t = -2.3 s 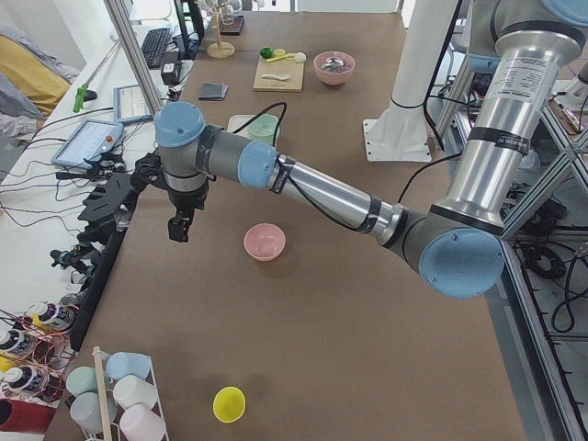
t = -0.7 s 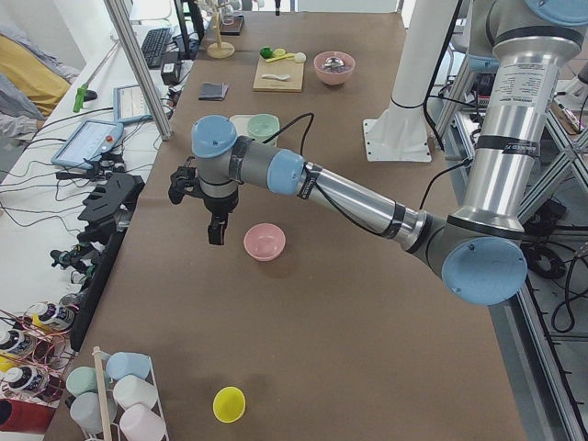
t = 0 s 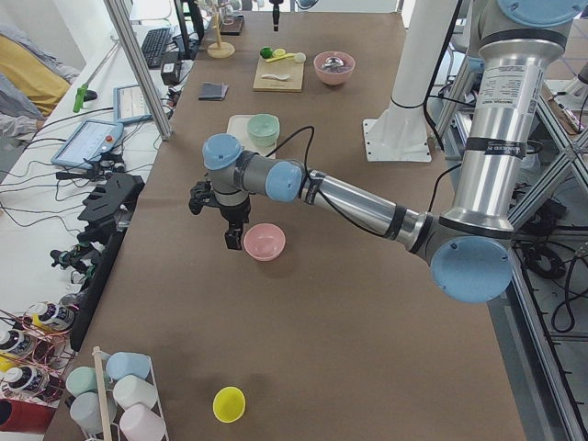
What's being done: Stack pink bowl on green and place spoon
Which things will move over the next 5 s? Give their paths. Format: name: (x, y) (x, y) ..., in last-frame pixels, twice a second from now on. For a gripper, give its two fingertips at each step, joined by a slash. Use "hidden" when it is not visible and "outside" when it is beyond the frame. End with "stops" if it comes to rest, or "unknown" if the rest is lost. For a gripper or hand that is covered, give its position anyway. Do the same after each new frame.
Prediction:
small pink bowl: (265, 242) (265, 242) (265, 242) (264, 243) (262, 202) (259, 160) (257, 119) (260, 121) (262, 123) (264, 125) hidden
left gripper: (230, 248)/(238, 249) (240, 261)/(248, 262) (249, 271)/(257, 272) (254, 264)/(259, 264) (254, 220)/(259, 220) (254, 175)/(258, 175) (254, 131)/(258, 131) (256, 131)/(260, 131) (257, 130)/(261, 130) (257, 136)/(261, 136) (254, 160)/(258, 161)
right gripper: (275, 31)/(277, 31) (277, 37)/(279, 37) (278, 42)/(280, 42) (278, 44)/(281, 44) (277, 54)/(280, 53) (276, 63)/(279, 62) (275, 73)/(277, 72) (272, 75)/(275, 74) (270, 77)/(273, 76) (267, 80)/(269, 79) (261, 86)/(263, 85)

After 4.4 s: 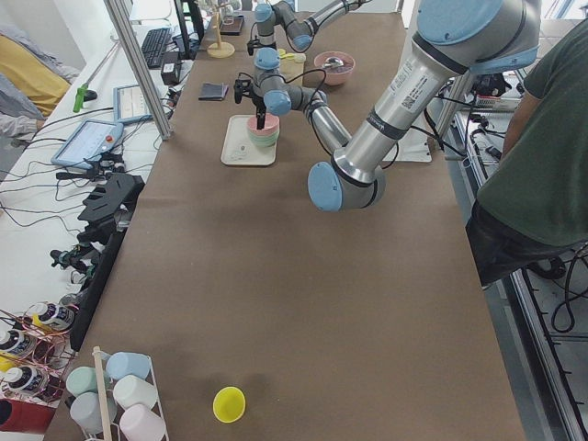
white spoon: hidden hidden hidden (258, 97) (257, 109) (256, 121) stops
left gripper: (258, 130)/(262, 130) (255, 154)/(259, 154) (251, 178)/(256, 179) (248, 198)/(253, 200) (244, 207)/(249, 209) (240, 216)/(246, 218) (234, 231)/(241, 233) (228, 247)/(235, 250) (224, 268)/(233, 270) (228, 297)/(236, 299) (229, 311)/(237, 313)
right gripper: (268, 78)/(271, 77) (262, 85)/(265, 83) (256, 91)/(259, 89) (251, 97)/(254, 95) (248, 101)/(254, 98) (245, 106)/(254, 102) (250, 79)/(258, 77) (257, 46)/(261, 44) (262, 23)/(265, 22) (267, 19)/(269, 19) (270, 17)/(272, 17)

